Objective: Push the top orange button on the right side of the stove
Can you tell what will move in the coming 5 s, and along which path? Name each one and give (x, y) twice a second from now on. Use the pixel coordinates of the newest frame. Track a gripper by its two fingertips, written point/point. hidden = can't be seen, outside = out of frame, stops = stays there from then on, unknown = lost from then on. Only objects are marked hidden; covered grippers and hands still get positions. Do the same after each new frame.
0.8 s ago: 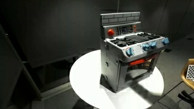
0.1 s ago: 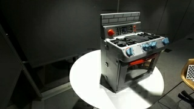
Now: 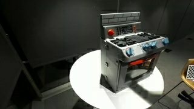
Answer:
black robot gripper: outside outside (189, 7)/(193, 4) (177, 10)/(186, 7) (166, 13)/(178, 10) (160, 14)/(173, 12) (154, 16)/(167, 14) (147, 19)/(158, 18) (141, 22)/(152, 22) (136, 24)/(147, 24) (134, 25)/(144, 25)

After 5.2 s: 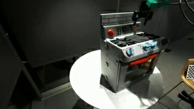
black robot gripper: (134, 25)/(144, 25) (136, 26)/(147, 25) (137, 26)/(148, 26) (137, 26)/(147, 26) (136, 26)/(147, 26) (136, 27)/(147, 26) (137, 27)/(148, 26) (140, 27)/(151, 26) (151, 25)/(162, 24) (164, 22)/(175, 21) (175, 22)/(187, 21)

